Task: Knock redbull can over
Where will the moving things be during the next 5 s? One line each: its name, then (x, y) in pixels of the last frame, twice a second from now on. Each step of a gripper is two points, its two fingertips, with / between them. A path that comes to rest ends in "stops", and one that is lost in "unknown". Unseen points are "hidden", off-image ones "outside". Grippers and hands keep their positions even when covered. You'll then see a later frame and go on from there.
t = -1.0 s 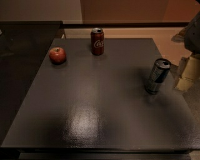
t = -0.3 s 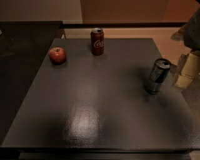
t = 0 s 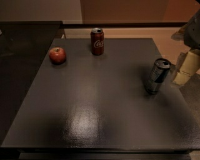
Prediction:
blue and silver Red Bull can: (157, 76) (157, 76) (157, 76) (157, 76) (158, 76) (157, 75) (155, 74) (149, 74) (143, 74) (140, 76) (136, 79)
robot gripper with beige fingers: (175, 87)/(172, 37) (169, 88)/(172, 43) (164, 90)/(172, 48) (159, 90)/(169, 52) (155, 85)/(163, 60) (151, 79)/(157, 65) (149, 75)/(154, 63) (143, 77)/(147, 65) (137, 80)/(139, 66) (134, 83)/(136, 70) (133, 88)/(133, 75)

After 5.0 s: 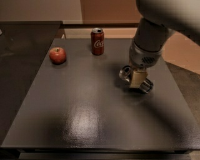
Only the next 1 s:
blue and silver Red Bull can: (136, 79) (136, 84) (136, 88)
robot gripper with beige fingers: (133, 88)/(133, 75) (135, 95)/(134, 76) (137, 101)/(134, 77)

